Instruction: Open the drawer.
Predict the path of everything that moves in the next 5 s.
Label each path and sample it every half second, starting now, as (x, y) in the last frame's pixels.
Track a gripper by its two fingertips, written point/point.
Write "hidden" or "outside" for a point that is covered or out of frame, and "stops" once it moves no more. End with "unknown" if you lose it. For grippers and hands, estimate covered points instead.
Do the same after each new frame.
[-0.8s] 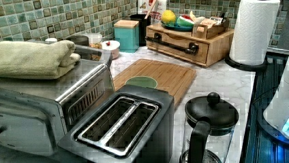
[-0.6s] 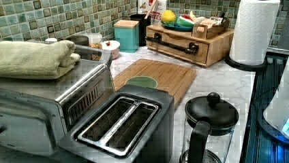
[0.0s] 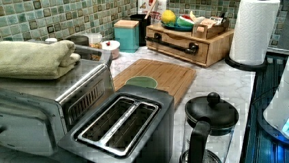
black robot gripper: outside (127, 6)/(146, 0) (137, 7)/(155, 1) (147, 9)/(164, 4) (158, 21)/(174, 15) (161, 30)/(176, 24) (156, 30)/(171, 25) (151, 31)/(166, 26) (150, 38)/(165, 32) (152, 47)/(166, 41) (155, 50)/(168, 44)

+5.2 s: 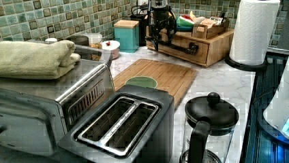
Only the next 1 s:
black robot gripper: (157, 51)/(170, 44) (154, 55)/(167, 47) (155, 57)/(167, 49)

